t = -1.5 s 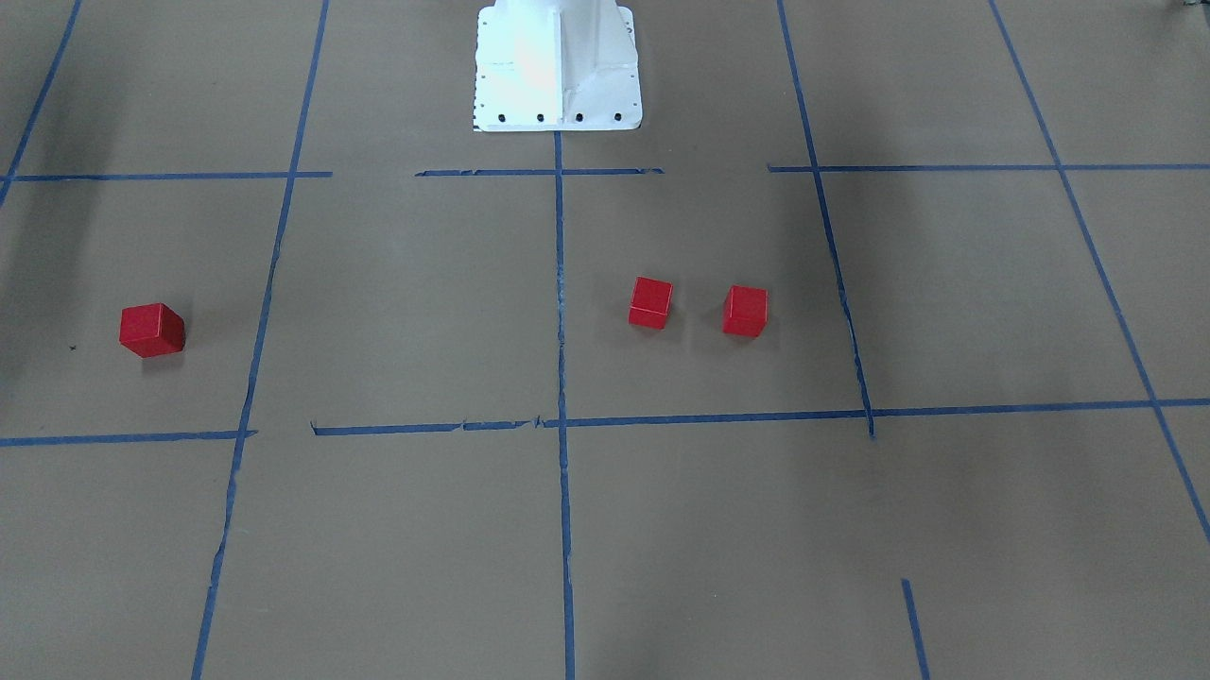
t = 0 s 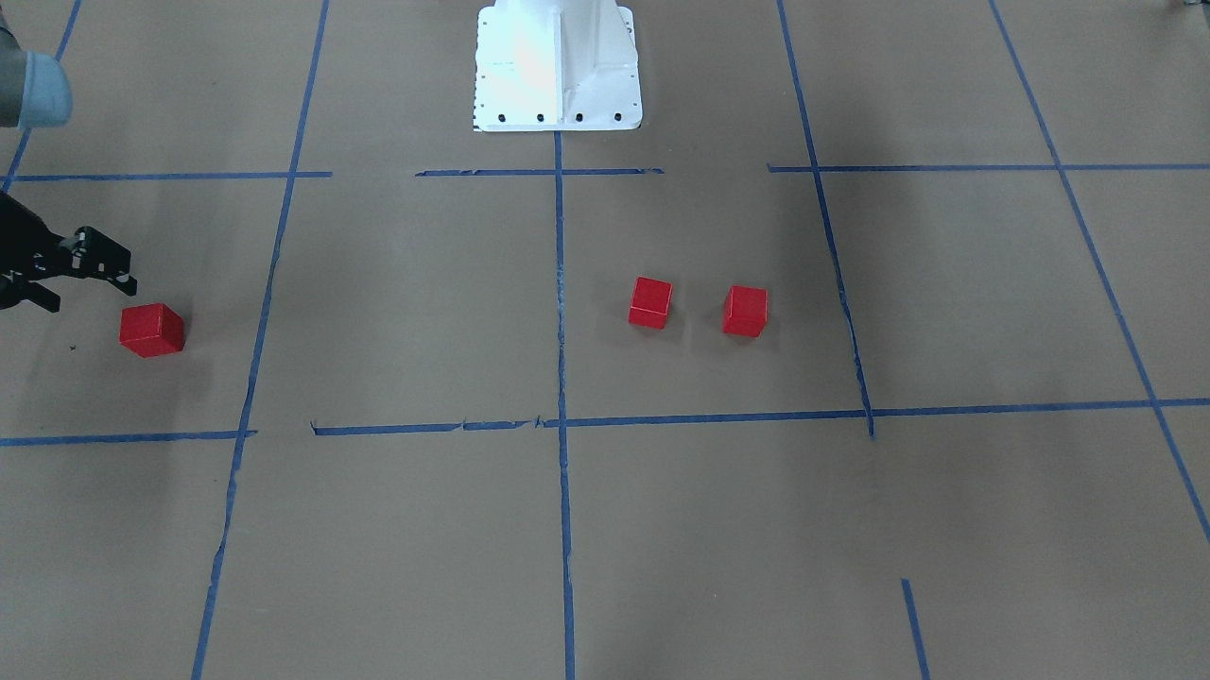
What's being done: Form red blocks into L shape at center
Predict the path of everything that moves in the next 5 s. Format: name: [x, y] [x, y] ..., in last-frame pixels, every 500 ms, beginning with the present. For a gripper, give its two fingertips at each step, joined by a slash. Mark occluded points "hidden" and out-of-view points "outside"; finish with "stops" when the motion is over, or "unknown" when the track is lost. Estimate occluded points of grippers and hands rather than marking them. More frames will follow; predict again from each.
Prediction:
red cube: [151, 329] [151, 329] [151, 329] [162, 324] [208, 313] [340, 289] [471, 265] [542, 254] [557, 255] stops
robot's right gripper: [142, 300]/[70, 314] [178, 317]/[107, 329] [175, 324]/[106, 334] [175, 327]/[121, 333] [260, 301]/[219, 308] [449, 268]/[410, 272] [547, 258]/[508, 259] [571, 258]/[533, 258] [579, 261]/[541, 261] stops

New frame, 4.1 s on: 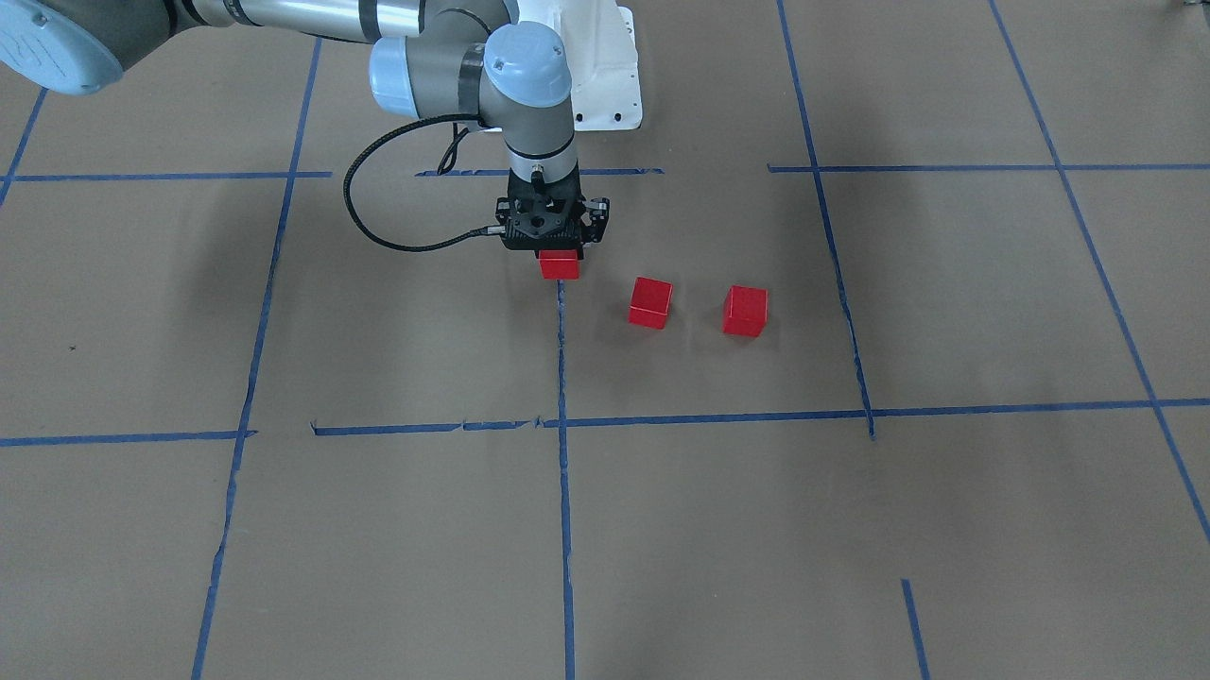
robot's left gripper: outside outside outside outside outside outside/[1202, 188] [1147, 240]/[1079, 219] [919, 254]/[856, 228] [746, 263]/[683, 239] [704, 288]/[641, 271] [689, 301]/[627, 290]
robot's right gripper: [580, 261]/[543, 260] [580, 261]/[544, 261] [579, 263]/[543, 262] [584, 262]/[537, 261] [596, 249]/[533, 249] [574, 209]/[502, 212] [483, 194]/[406, 199] [361, 189]/[283, 198] [312, 188]/[234, 195] stops

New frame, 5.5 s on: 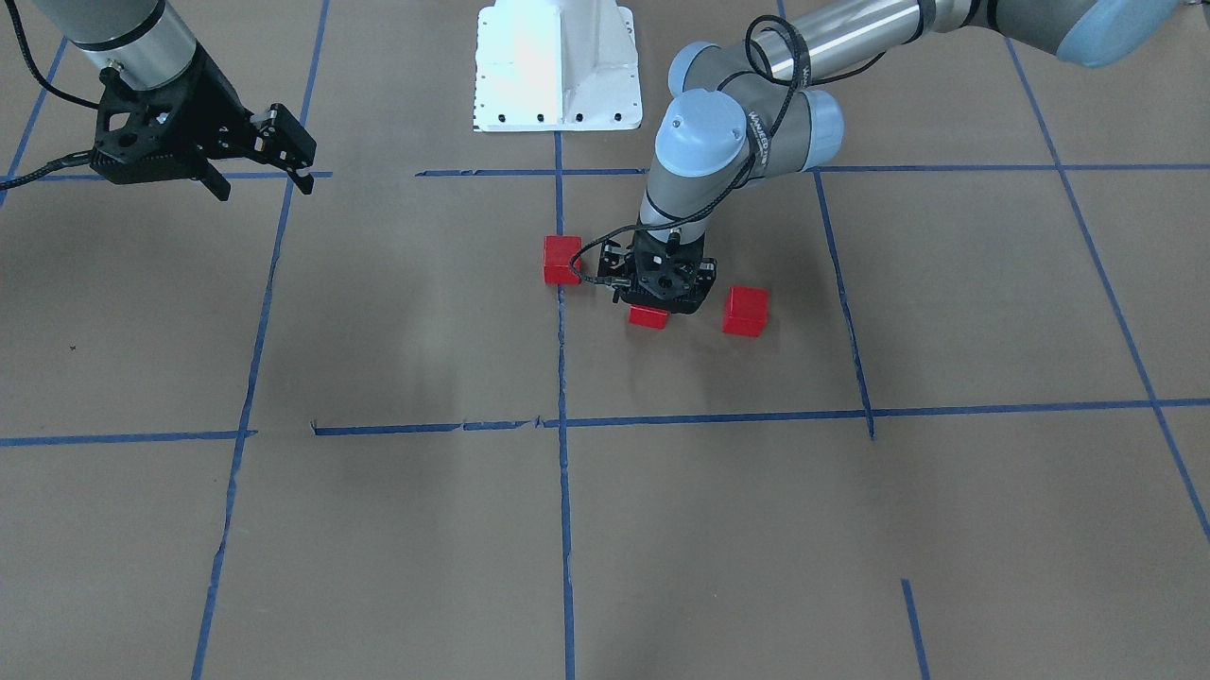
red cube: [650, 302] [617, 303] [584, 304] [570, 301] [567, 295] stops
robot's left gripper: [674, 307]/[617, 297] [656, 315]/[618, 309] [602, 311]/[563, 311] [587, 299]/[549, 300] [585, 294]/[547, 296] [584, 294]/[546, 296] [594, 290]/[536, 292] [596, 280]/[530, 279] [675, 293]/[608, 289] [754, 308]/[688, 305] [775, 311]/[710, 310]

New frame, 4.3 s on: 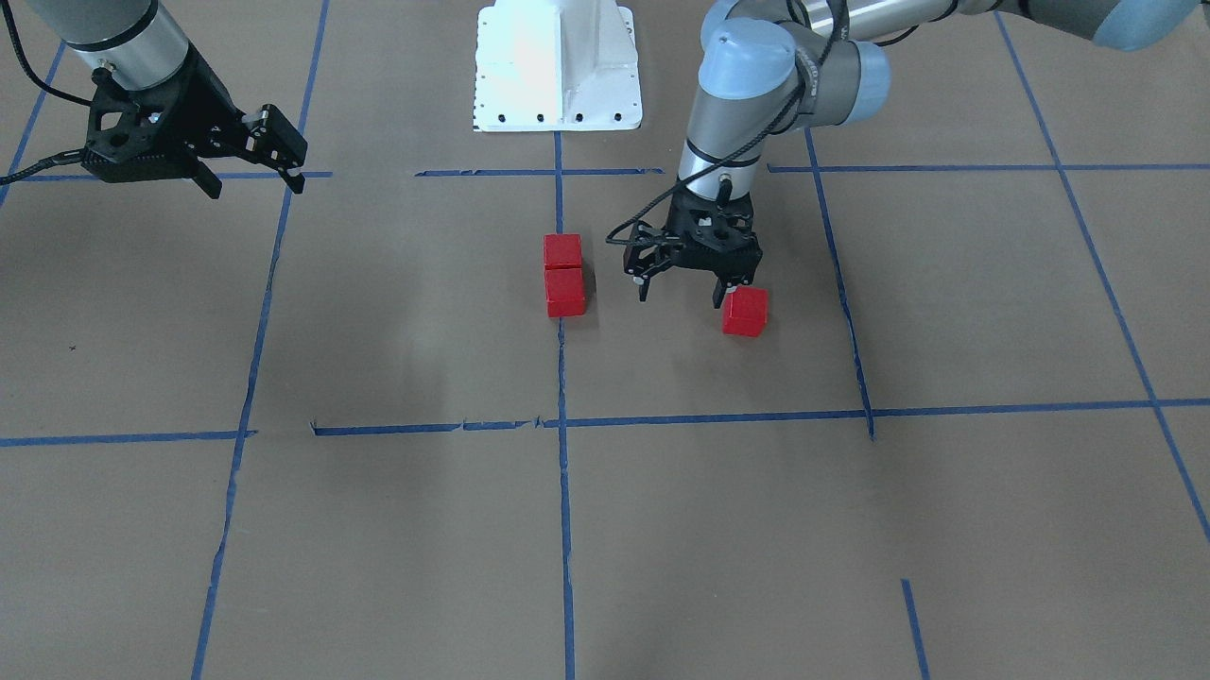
red cube: [745, 310] [745, 310] [745, 310] [745, 310] [745, 310] [728, 300] [709, 289] [685, 285] [656, 288] [630, 291] [617, 288]
robot's left gripper: [726, 305]/[659, 300] [771, 309]/[705, 307] [777, 313]/[713, 312] [782, 317]/[718, 316] [777, 320]/[723, 320] [761, 319]/[724, 318] [734, 297]/[700, 310] [699, 265]/[678, 290] [669, 257]/[666, 287] [642, 276]/[646, 306] [626, 272]/[629, 302]

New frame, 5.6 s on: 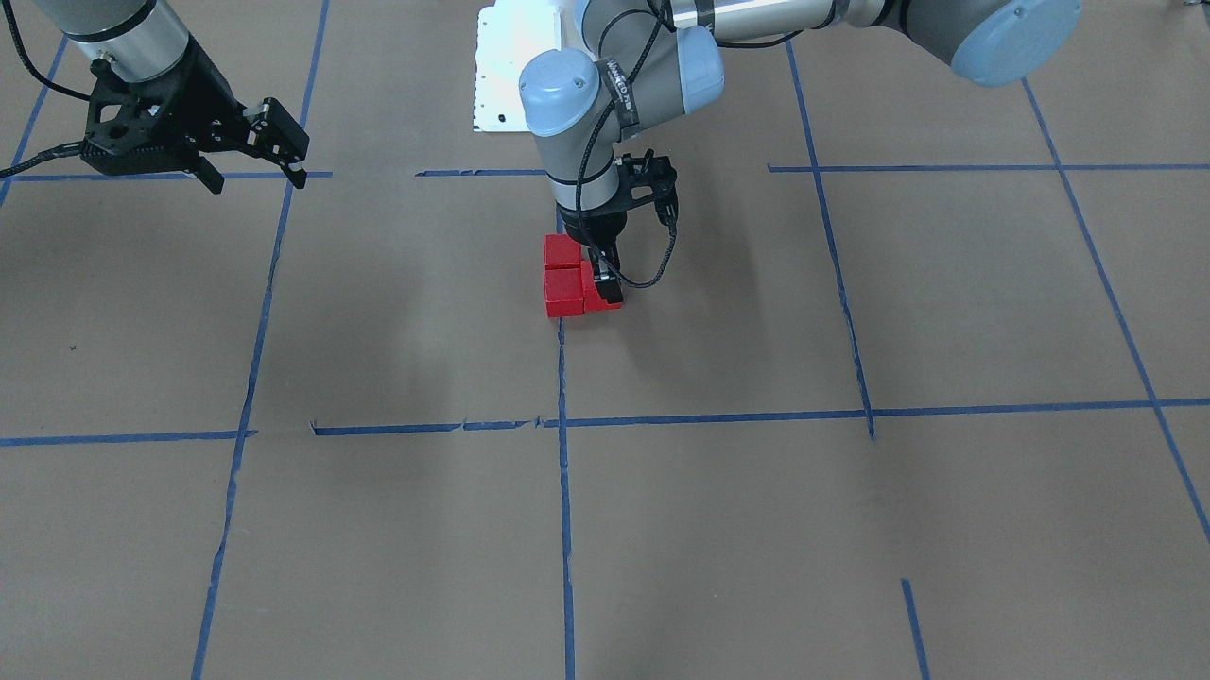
robot's left gripper: [613, 270]/[617, 299] [611, 271]/[616, 300] [612, 263]/[618, 305] [609, 254]/[612, 305] [629, 226]/[614, 274] [721, 181]/[678, 215] [839, 174]/[778, 195] [985, 183]/[914, 192] [1183, 191]/[1103, 192] outside outside
robot's right gripper: [298, 184]/[221, 188] [298, 184]/[221, 189] [298, 185]/[220, 189] [298, 183]/[221, 187] [290, 185]/[213, 188] [213, 203]/[134, 197] [93, 209]/[8, 203] outside outside outside outside

